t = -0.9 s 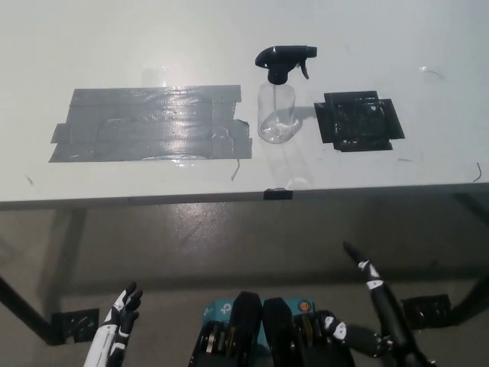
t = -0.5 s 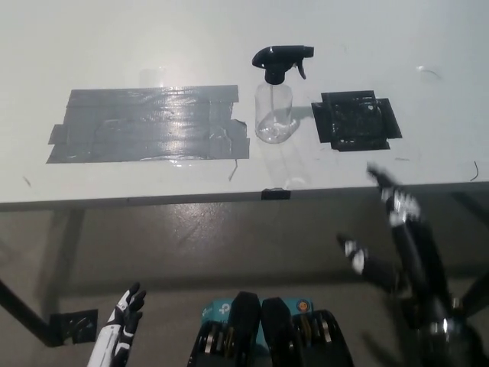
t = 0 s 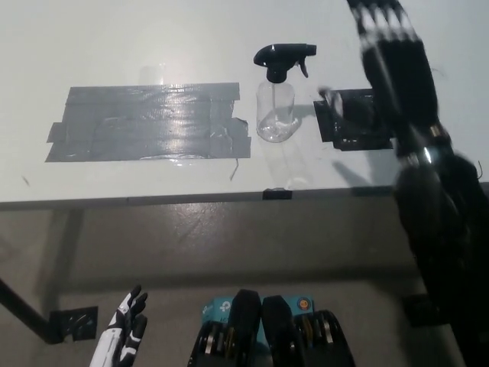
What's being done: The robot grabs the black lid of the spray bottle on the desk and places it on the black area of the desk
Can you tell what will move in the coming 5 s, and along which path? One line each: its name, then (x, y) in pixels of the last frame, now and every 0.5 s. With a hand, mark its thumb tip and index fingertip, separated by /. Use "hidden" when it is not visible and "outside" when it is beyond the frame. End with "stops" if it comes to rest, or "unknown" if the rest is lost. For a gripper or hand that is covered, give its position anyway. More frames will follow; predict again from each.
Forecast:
black spray lid with tube: (284, 63) (284, 63) (284, 63) (284, 63) (284, 63) (288, 61) (289, 60) (290, 51) (303, 41) (314, 9) hidden
left robot hand: (143, 317)/(139, 286) (150, 316)/(141, 281) (154, 310)/(144, 274) (161, 305)/(146, 268) (166, 299)/(148, 261) (167, 298)/(148, 260) (170, 295)/(149, 256) (172, 293)/(150, 252) (173, 293)/(151, 251) stops
right robot hand: (321, 90)/(346, 0) (307, 74)/(308, 0) (314, 92)/(303, 2) (314, 75)/(312, 0) (307, 84)/(300, 2) (303, 94)/(296, 16) (297, 82)/(290, 4) (299, 65)/(299, 5) (308, 55)/(316, 8) (319, 19)/(331, 1) outside

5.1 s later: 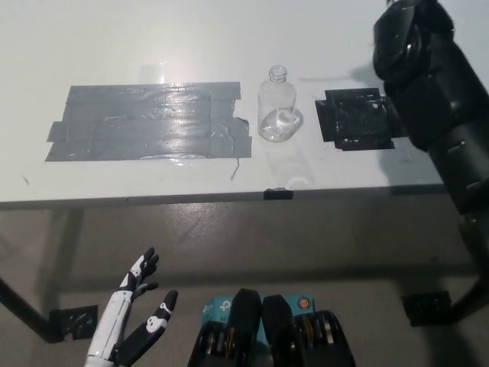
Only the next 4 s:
black spray lid with tube: hidden (397, 46) (388, 84) (379, 86) (377, 83) stops
left robot hand: (175, 291)/(153, 248) (172, 293)/(149, 251) (168, 295)/(147, 253) (159, 296)/(145, 254) (161, 294)/(146, 252) (156, 284)/(149, 245) (155, 269)/(151, 232) (154, 239)/(151, 201) (149, 247)/(148, 211)
right robot hand: outside (396, 63)/(411, 23) (378, 113)/(402, 50) (375, 112)/(388, 61) (364, 78)/(375, 18) (343, 124)/(361, 51) (343, 225)/(362, 140) (344, 254)/(377, 169) (340, 275)/(375, 193)

